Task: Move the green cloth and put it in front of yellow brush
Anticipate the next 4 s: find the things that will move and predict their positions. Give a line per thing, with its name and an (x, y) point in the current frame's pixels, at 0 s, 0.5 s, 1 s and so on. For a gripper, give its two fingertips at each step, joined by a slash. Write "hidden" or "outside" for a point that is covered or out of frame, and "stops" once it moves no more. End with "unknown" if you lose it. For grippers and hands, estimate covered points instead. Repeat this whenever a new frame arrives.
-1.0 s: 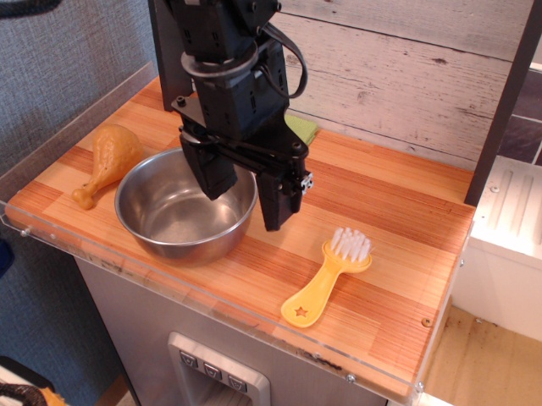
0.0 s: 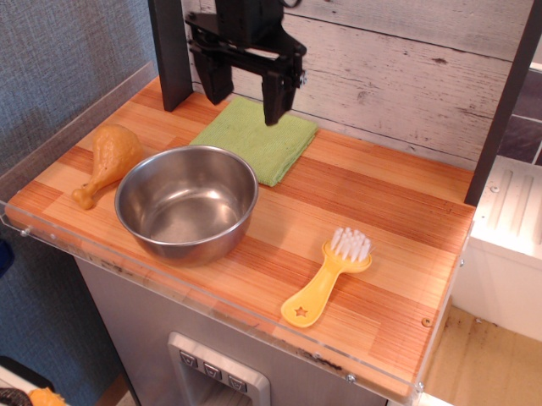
green cloth: (253, 140) (253, 140) (253, 140) (287, 149) (322, 158) (356, 167) (391, 178) (405, 183) (405, 184)
black robot gripper: (217, 101)/(271, 124) (219, 109)/(267, 127) (226, 111)/(271, 128) (262, 126)/(308, 143) (298, 140)/(344, 159) (333, 154)/(381, 173) (366, 165)/(419, 184) (378, 137)/(439, 155) (377, 83)/(446, 100)

